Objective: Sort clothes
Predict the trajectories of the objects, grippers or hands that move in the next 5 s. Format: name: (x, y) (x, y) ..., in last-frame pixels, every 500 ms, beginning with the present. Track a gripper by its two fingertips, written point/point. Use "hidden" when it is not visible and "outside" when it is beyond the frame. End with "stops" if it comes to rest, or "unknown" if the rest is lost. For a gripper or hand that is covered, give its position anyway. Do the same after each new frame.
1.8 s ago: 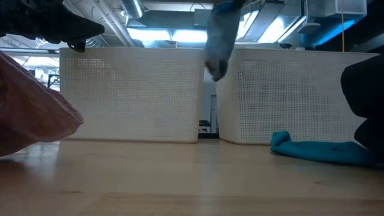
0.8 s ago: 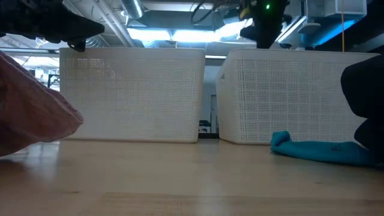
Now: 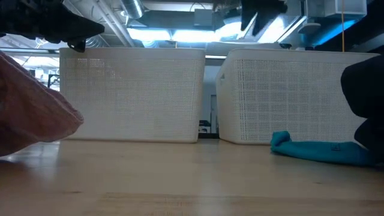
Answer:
teal sock: (322, 151) (322, 151) (322, 151) (322, 151) (320, 150) (318, 149) (249, 101) (250, 54) (260, 48) hidden hidden
robot's right gripper: (234, 21)/(244, 25) (243, 5)/(249, 17) (258, 73)/(262, 82) (261, 113)/(269, 116) (268, 129)/(274, 130) (266, 126)/(266, 126) (232, 65)/(233, 65) outside (245, 16)/(245, 15) (247, 40)/(251, 38) (243, 39)/(254, 37)

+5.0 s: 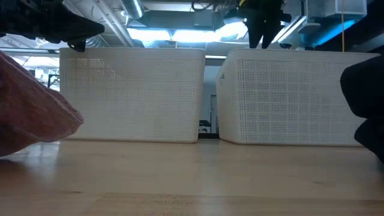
black garment: (370, 107) (370, 107) (370, 107) (371, 115) (376, 128) (376, 131) (350, 116) (318, 97) (258, 60) (268, 40) (274, 34)
robot's right gripper: (243, 39)/(254, 37) (253, 9)/(260, 17) outside outside outside (377, 165)/(374, 162) (296, 106)/(295, 105) (259, 21)/(260, 21) outside outside outside

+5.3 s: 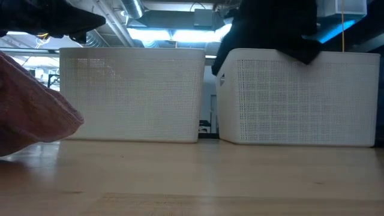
black garment: (272, 33) (271, 45) (279, 81) hidden hidden hidden hidden hidden hidden hidden hidden
pink cloth: (27, 108) (27, 108) (27, 108) (27, 108) (27, 108) (27, 108) (27, 108) (27, 108) (26, 108) (33, 104) (85, 98)
robot's left gripper: (103, 20)/(103, 20) (103, 15)/(103, 15) (103, 17)/(103, 17) (103, 23)/(103, 23) (103, 23)/(103, 23) (107, 23)/(103, 18) (124, 10)/(116, 2) outside outside outside (42, 117)/(6, 130)
robot's right gripper: outside outside (237, 65)/(238, 64) (239, 90)/(241, 89) (235, 59)/(243, 58) (226, 14)/(228, 21) outside/(227, 0) outside/(244, 2) (235, 7)/(223, 32) (233, 10)/(222, 32) (232, 13)/(222, 33)

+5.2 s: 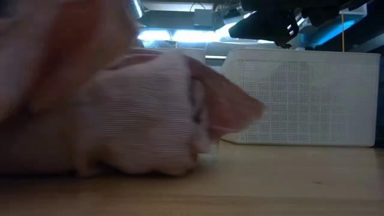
pink cloth: (108, 96) (118, 98) (120, 102) (120, 100) (120, 98) (119, 101) (117, 106) (115, 109) (113, 112) (123, 116) (167, 96)
robot's left gripper: (77, 112)/(53, 124) (81, 74)/(54, 77) (47, 77)/(12, 76) (42, 118)/(5, 123) (54, 130)/(25, 135) (54, 130)/(26, 135) (56, 129)/(28, 134) (61, 126)/(35, 130) (65, 123)/(39, 126) (54, 77)/(21, 71) (54, 63)/(34, 58)
robot's right gripper: (232, 13)/(222, 33) (229, 1)/(219, 25) outside/(186, 19) (137, 67)/(142, 74) (139, 74)/(143, 80) (139, 72)/(143, 80) (147, 110)/(152, 107) (156, 138)/(160, 129) (165, 172)/(166, 163) (165, 164)/(166, 160) (202, 110)/(201, 108)

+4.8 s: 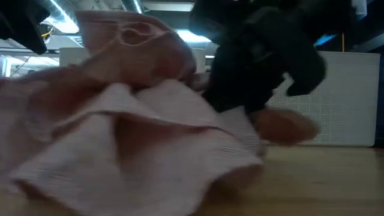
pink cloth: (141, 120) (207, 60) (256, 11) (284, 17) (294, 53) (296, 69) (294, 71) (293, 73) hidden hidden hidden
robot's left gripper: (55, 53)/(30, 45) (51, 76)/(33, 74) (51, 77)/(33, 74) (52, 77)/(34, 74) (55, 75)/(36, 73) (56, 74)/(39, 72) (56, 74)/(39, 72) (57, 73)/(39, 70) (58, 72)/(40, 69) (58, 71)/(41, 69) (61, 67)/(42, 64)
robot's right gripper: (183, 134)/(183, 131) (218, 65)/(217, 65) outside outside (281, 42)/(282, 39) (277, 65)/(278, 64) (274, 61)/(279, 58) (265, 21)/(273, 26) (269, 81)/(277, 78) (270, 89)/(278, 87) (264, 49)/(271, 52)

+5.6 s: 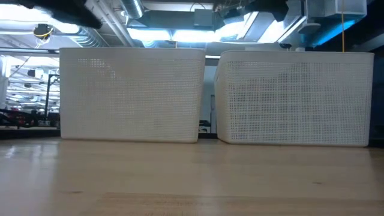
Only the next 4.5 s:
robot's left gripper: (102, 27)/(89, 21) (92, 14)/(88, 10) (104, 39)/(104, 39) (95, 36)/(95, 36) (91, 40)/(91, 40) (83, 36)/(83, 36) (93, 44)/(93, 44) stops
robot's right gripper: outside/(237, 1) outside (268, 22)/(268, 22) (283, 39)/(282, 40) (304, 33)/(302, 34) (323, 30)/(321, 31) (321, 32)/(319, 33) stops

